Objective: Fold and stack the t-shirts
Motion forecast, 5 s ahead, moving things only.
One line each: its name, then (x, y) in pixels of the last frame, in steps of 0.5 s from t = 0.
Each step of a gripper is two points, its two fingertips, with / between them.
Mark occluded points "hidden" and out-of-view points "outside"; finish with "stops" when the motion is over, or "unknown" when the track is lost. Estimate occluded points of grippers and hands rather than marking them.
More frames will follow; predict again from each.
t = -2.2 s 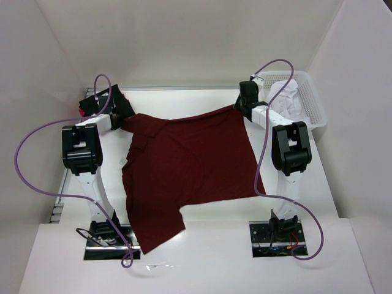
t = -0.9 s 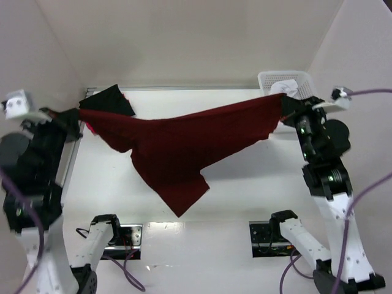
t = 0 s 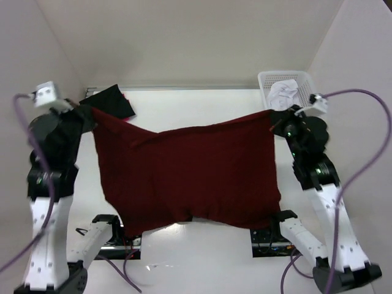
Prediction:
dark red t-shirt: (187, 173) (191, 144) (191, 118) (184, 156) (173, 211) (187, 179) (188, 171) (191, 162) (190, 158) (191, 160) (191, 163)
robot's left gripper: (88, 104)/(88, 104) (106, 89)/(106, 89) (79, 76)/(79, 76) outside (52, 96)/(52, 96) (113, 103)/(113, 103) (130, 98)/(130, 98) (132, 81)/(132, 81) (135, 76)/(135, 76) (128, 83)/(128, 83) (128, 105)/(128, 105)
robot's right gripper: (272, 111)/(272, 111) (256, 98)/(256, 98) (290, 80)/(290, 80) (341, 153)/(341, 153) (300, 106)/(300, 106) (266, 122)/(266, 122) (256, 118)/(256, 118) (249, 92)/(249, 92) (245, 98)/(245, 98) (252, 102)/(252, 102) (252, 110)/(252, 110)

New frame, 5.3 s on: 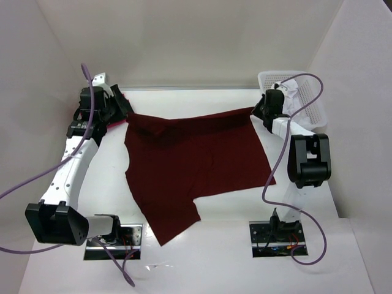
dark red t-shirt: (192, 164) (193, 169) (193, 170) (194, 171) (194, 171) (194, 171) (194, 171) (194, 171) (190, 170) (186, 168) (184, 168)
robot's left gripper: (125, 110)/(125, 110) (128, 124)/(128, 124) (134, 134)/(134, 134) (136, 140)/(136, 140) (124, 139)/(142, 134) (131, 141)/(145, 136) (129, 148)/(141, 143) (130, 148)/(135, 146) (128, 144)/(128, 144) (123, 135)/(123, 135) (118, 133)/(122, 131)
robot's right gripper: (255, 109)/(255, 109) (255, 115)/(255, 115) (255, 120)/(255, 120) (256, 121)/(256, 121) (247, 113)/(260, 120) (242, 108)/(255, 115) (238, 111)/(250, 117) (237, 111)/(249, 116) (237, 111)/(249, 116) (236, 111)/(247, 116) (228, 113)/(240, 117)

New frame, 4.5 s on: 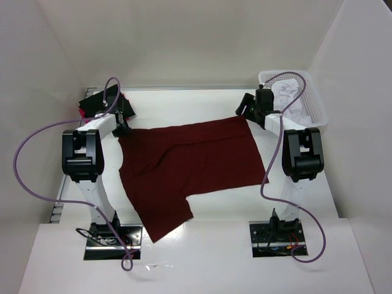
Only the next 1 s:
robot's left gripper: (123, 135)/(123, 135) (118, 133)/(122, 132) (108, 118)/(123, 112)
robot's right gripper: (236, 111)/(248, 116) (229, 113)/(241, 117) (197, 120)/(208, 122)

